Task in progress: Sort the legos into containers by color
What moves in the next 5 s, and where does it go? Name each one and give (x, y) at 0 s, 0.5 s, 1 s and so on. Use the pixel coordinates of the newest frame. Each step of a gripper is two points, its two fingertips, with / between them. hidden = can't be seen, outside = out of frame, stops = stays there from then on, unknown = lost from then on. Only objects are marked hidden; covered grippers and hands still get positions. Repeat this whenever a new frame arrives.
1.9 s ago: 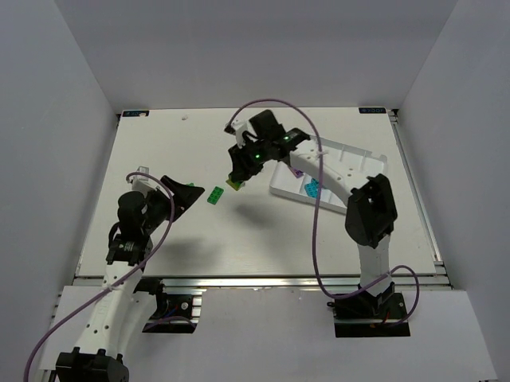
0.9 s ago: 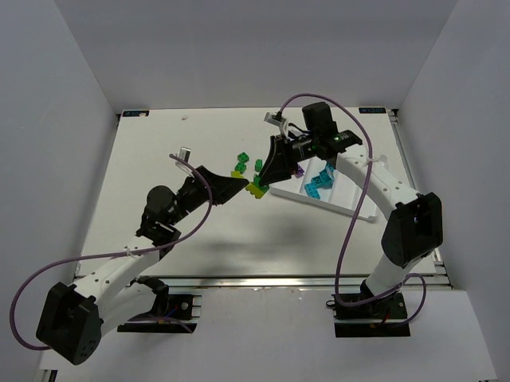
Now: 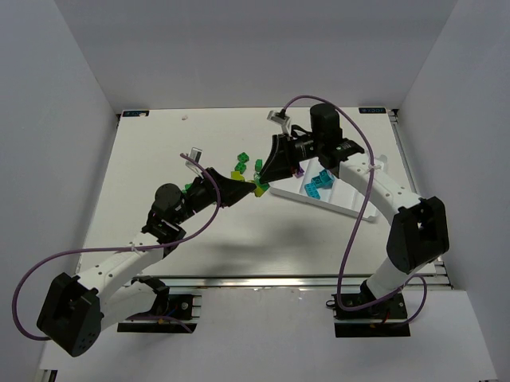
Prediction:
lime green brick: (257, 190) (261, 195) (292, 232) (322, 258) (330, 261) stops
green rectangular brick: (261, 182) (269, 177) (277, 177) (283, 178) (294, 180) (318, 177) (329, 173) (348, 172) (357, 174) (350, 177) (350, 177)
robot's left gripper: (250, 183)/(255, 184) (255, 186)/(255, 186) (256, 185)/(256, 185) (255, 187)/(255, 187) (255, 188)/(255, 188) (258, 194)/(261, 192) (264, 190)/(264, 190) (260, 200)/(263, 197) (247, 203)/(256, 196) (233, 204)/(244, 196) (213, 202)/(225, 193)
robot's right gripper: (258, 180)/(256, 178) (263, 175)/(262, 173) (275, 177)/(274, 175) (279, 176)/(278, 174) (289, 178)/(290, 176) (313, 176)/(318, 174) (325, 172)/(330, 171) (348, 175)/(355, 174) (355, 170)/(363, 169) (344, 168)/(358, 159) (330, 258)/(330, 234)

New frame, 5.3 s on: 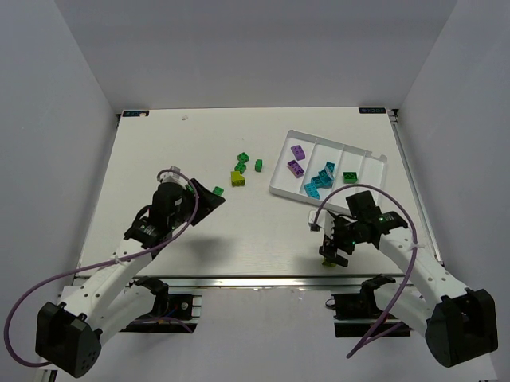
lime green brick: (330, 261) hidden hidden (367, 191) (371, 188) (371, 188) (371, 188) hidden hidden hidden hidden
lime green brick: (237, 181) (237, 181) (237, 181) (237, 181) (237, 181) (237, 181) (237, 182) (241, 187) (250, 193) hidden hidden
small lime green brick: (236, 175) (236, 175) (236, 175) (236, 175) hidden (236, 175) (236, 177) (238, 184) (244, 193) hidden hidden
robot's left gripper: (211, 208)/(223, 199) (210, 211)/(222, 201) (212, 211)/(223, 202) (219, 205)/(232, 197) (225, 182)/(241, 176) (224, 173)/(241, 170) (229, 177)/(241, 177) (230, 183)/(239, 182) (244, 189)/(250, 184) (252, 187)/(257, 181) (253, 186)/(258, 180)
robot's right gripper: (326, 260)/(330, 236) (328, 259)/(329, 253) (347, 196)/(352, 192) (360, 188)/(374, 186) (356, 179)/(371, 169) (347, 189)/(353, 181) (345, 191)/(351, 183) (335, 198)/(339, 190) (283, 215)/(296, 202) (263, 201)/(280, 194) (251, 191)/(264, 186)

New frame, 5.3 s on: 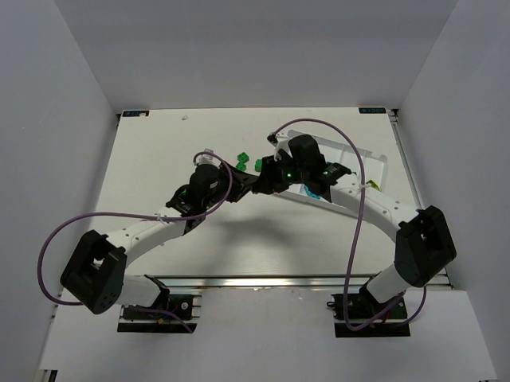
lime green brick: hidden (278, 194) hidden hidden hidden (366, 195) (366, 195) (366, 195) (366, 195) hidden (366, 195)
small lime green brick: hidden (253, 179) (262, 186) (297, 194) (337, 201) (363, 206) hidden (361, 207) (361, 208) hidden (361, 208)
robot's left gripper: (254, 184)/(258, 178) (251, 181)/(255, 175) (256, 187)/(262, 182) (292, 186)/(299, 184) (342, 194)/(348, 194) (363, 201)/(369, 202) (359, 195)/(371, 197) (342, 186)/(342, 186) (227, 188)/(247, 181) (184, 214)/(202, 200) (180, 221)/(200, 206)
robot's right gripper: (253, 188)/(260, 186) (270, 193)/(276, 189) (360, 200)/(369, 197) (364, 195)/(377, 192) (388, 171)/(405, 166) (387, 177)/(392, 175) (382, 184)/(389, 180) (374, 183)/(381, 176) (300, 196)/(305, 174) (261, 163)/(268, 144) (259, 172)/(265, 154)

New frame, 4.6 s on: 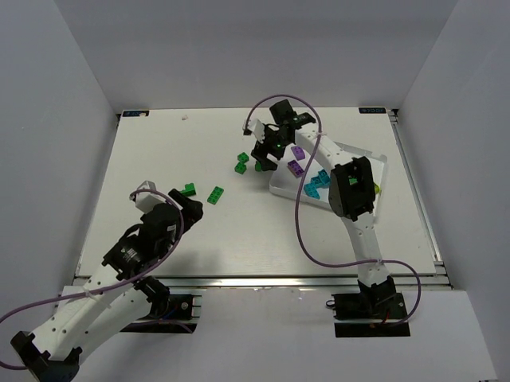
small green brick: (259, 165) hidden hidden (278, 158) hidden hidden (341, 189) (341, 189) (341, 189) hidden (341, 189)
long green brick: (186, 193) (186, 193) (186, 193) (186, 193) hidden hidden (186, 193) (186, 193) (188, 195) (195, 195) (230, 185)
small green brick: (190, 187) (190, 187) (190, 187) (190, 187) (190, 187) hidden (190, 187) (190, 187) (190, 189) (197, 190) (218, 184)
robot's left gripper: (181, 217)/(200, 203) (180, 221)/(199, 207) (181, 220)/(198, 207) (198, 214)/(201, 212) (201, 218)/(212, 210) (185, 208)/(203, 197) (179, 188)/(197, 185) (180, 183)/(197, 182) (184, 190)/(195, 189) (193, 191)/(202, 189) (235, 183)/(239, 176)
robot's right gripper: (263, 169)/(269, 152) (259, 175)/(264, 158) (257, 170)/(259, 164) (295, 155)/(298, 148) (335, 181)/(341, 177) (335, 194)/(349, 183) (337, 180)/(345, 169) (330, 189)/(334, 182) (329, 188)/(333, 181) (310, 205)/(312, 197) (265, 201)/(275, 190)

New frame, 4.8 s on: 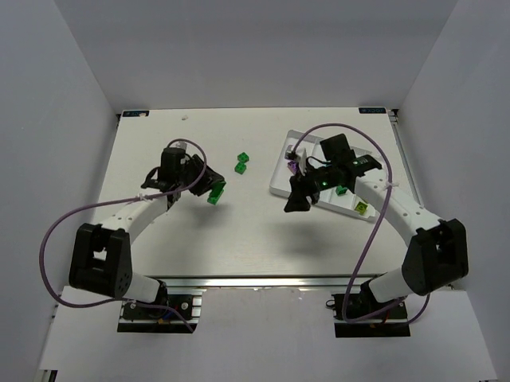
long green brick: (218, 189) (246, 179) (246, 176) (249, 176) (256, 182) (266, 184) (288, 178) (338, 177) (347, 167) (349, 163) (349, 162)
small green brick: (218, 184) hidden hidden hidden hidden (242, 165) (242, 165) (253, 170) (274, 183) (298, 191) (323, 195)
robot's left gripper: (216, 184)/(223, 178) (245, 170)/(247, 162) (245, 169)/(246, 160) (246, 168)/(246, 160) (254, 174)/(255, 166) (255, 175)/(255, 167) (242, 166)/(243, 159) (249, 171)/(252, 164) (274, 187)/(279, 182) (312, 187)/(320, 186) (335, 196)/(344, 197)
robot's right gripper: (284, 209)/(288, 199) (245, 190)/(259, 179) (239, 173)/(253, 163) (239, 172)/(247, 166) (250, 180)/(257, 173) (256, 183)/(262, 177) (278, 179)/(285, 174) (339, 176)/(347, 174) (346, 156)/(359, 152) (362, 146)/(379, 141) (372, 165)/(375, 162)

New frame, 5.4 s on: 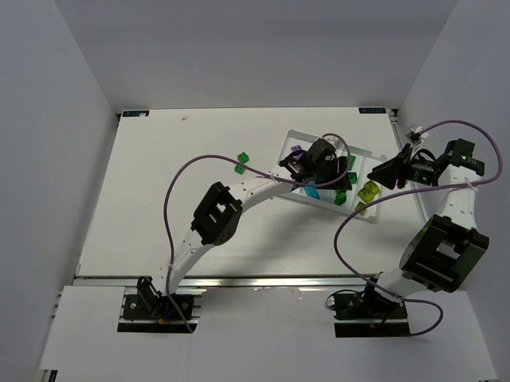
small green brick: (241, 168) (241, 168) (241, 168) (241, 168) hidden hidden hidden (338, 157) (350, 166) (352, 171) (352, 171)
robot's left gripper: (337, 188)/(351, 188) (283, 177)/(287, 177) (205, 201)/(224, 194) (185, 204)/(207, 193) (185, 205)/(207, 194) (190, 208)/(206, 200) (199, 210)/(221, 203) (206, 211)/(227, 206) (207, 209)/(229, 206) (212, 195)/(231, 196) (204, 193)/(220, 196)
robot's right gripper: (368, 174)/(372, 169) (343, 194)/(349, 173) (259, 185)/(269, 166) (241, 176)/(255, 164) (238, 175)/(250, 165) (238, 170)/(243, 164) (269, 158)/(273, 151) (344, 165)/(350, 163) (342, 160)/(356, 156) (347, 160)/(355, 153) (339, 177)/(342, 171)

